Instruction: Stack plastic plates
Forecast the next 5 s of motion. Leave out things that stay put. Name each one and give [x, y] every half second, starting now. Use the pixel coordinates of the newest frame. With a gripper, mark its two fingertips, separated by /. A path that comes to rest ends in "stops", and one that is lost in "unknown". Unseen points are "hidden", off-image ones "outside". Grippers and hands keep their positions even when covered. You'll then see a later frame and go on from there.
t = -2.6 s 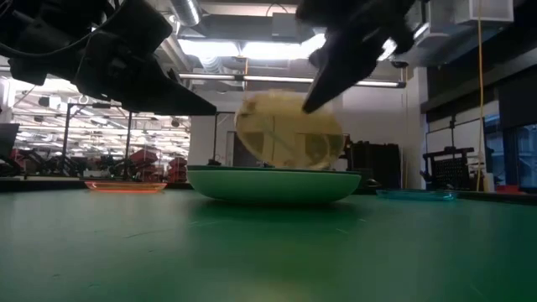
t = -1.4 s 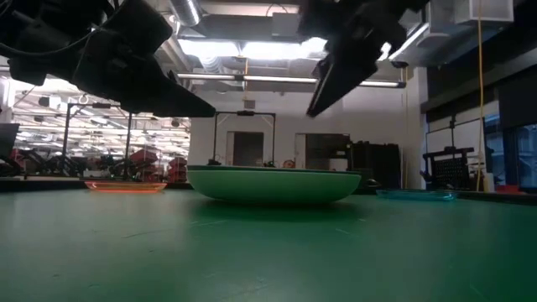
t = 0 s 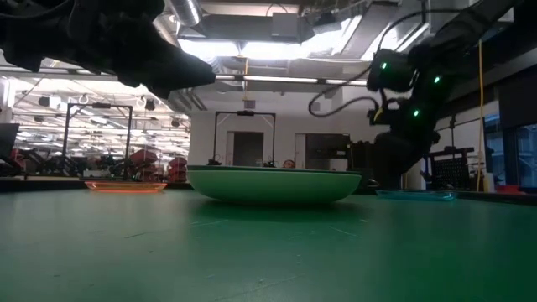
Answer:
blue translucent plate: [416, 195] [415, 195] [406, 189] [383, 173] [361, 157] [319, 117] [294, 121] [288, 143] hidden hidden hidden
robot's left gripper: [214, 77]/[210, 71] [212, 81]/[208, 75] [212, 80]/[208, 73] [212, 80]/[208, 74] [213, 80]/[209, 74] [213, 80]/[209, 74] [209, 61]/[204, 54] [203, 52]/[198, 46] [201, 72]/[196, 68] [191, 132]/[191, 132] [154, 165]/[157, 168]
robot's right gripper: [391, 177]/[399, 174] [391, 198]/[398, 194] [393, 199]/[393, 199] [390, 191]/[390, 191] [366, 146]/[366, 146] [320, 77]/[320, 77] [301, 83]/[301, 83] [297, 131]/[297, 131] [292, 118]/[294, 118] [284, 55]/[280, 66] [301, 15]/[294, 24]

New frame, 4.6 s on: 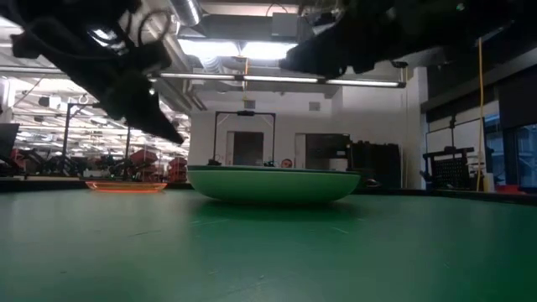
orange translucent plate: [125, 186] [125, 186] [125, 186] [125, 186] [125, 186] [170, 158] [214, 136] [255, 141] [279, 144] hidden hidden
robot's left gripper: [183, 140]/[184, 141] [151, 169]/[155, 172] [143, 181]/[145, 185] [140, 190]/[142, 193] [140, 189]/[140, 190] [175, 161]/[175, 161] [217, 119]/[217, 119] [259, 83]/[259, 83] [266, 137]/[266, 138] [267, 92]/[268, 90] [238, 123]/[244, 125]
robot's right gripper: [286, 44]/[281, 54] [305, 22]/[299, 27] [303, 68]/[299, 71] [308, 86]/[304, 88] [311, 92]/[307, 95] [327, 120]/[325, 124] [346, 137]/[344, 140] [364, 147]/[364, 149] [363, 147]/[363, 148] [354, 132]/[358, 130] [352, 143]/[359, 139]

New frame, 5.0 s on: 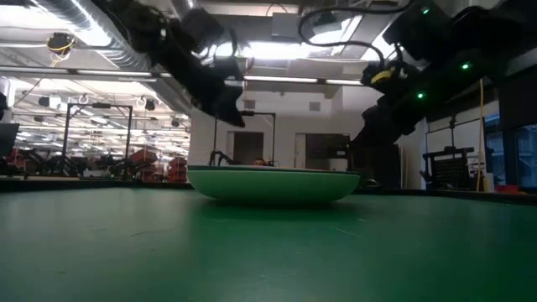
pink translucent plate: hidden hidden hidden hidden hidden hidden [243, 160] [272, 124] [284, 143] [282, 169] [282, 169]
robot's left gripper: [238, 123]/[244, 125] [230, 166]/[236, 166] [237, 181]/[244, 178] [236, 191]/[243, 189] [237, 193]/[239, 193] [235, 188]/[235, 188] [233, 158]/[233, 158] [256, 112]/[256, 112] [272, 128]/[272, 128] [275, 134]/[277, 132] [282, 114]/[283, 112]
robot's right gripper: [352, 143]/[359, 139] [353, 151]/[360, 147] [355, 154]/[361, 149] [354, 154]/[360, 149] [353, 154]/[359, 149] [353, 154]/[359, 150] [357, 153]/[364, 147] [378, 163]/[385, 156] [385, 167]/[393, 160] [382, 170]/[389, 163] [379, 161]/[385, 155]

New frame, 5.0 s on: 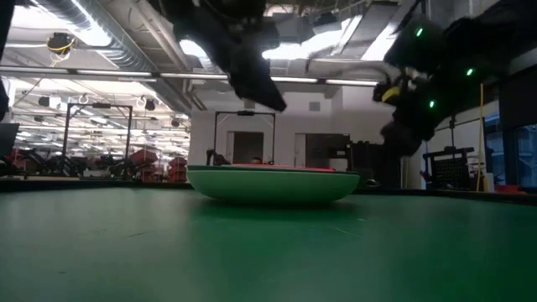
robot's left gripper: [282, 114]/[283, 112] [243, 57]/[243, 52] [173, 63]/[171, 58] [159, 75]/[157, 72] [141, 61]/[140, 60] [135, 64]/[135, 63] [134, 68]/[134, 68] [125, 63]/[125, 62] stops
robot's right gripper: [379, 161]/[385, 155] [373, 113]/[377, 114] [396, 76]/[396, 77] [419, 73]/[418, 73] [440, 44]/[440, 44] [443, 55]/[443, 55] [427, 73]/[427, 73] [431, 71]/[431, 71] [429, 78]/[429, 78] stops

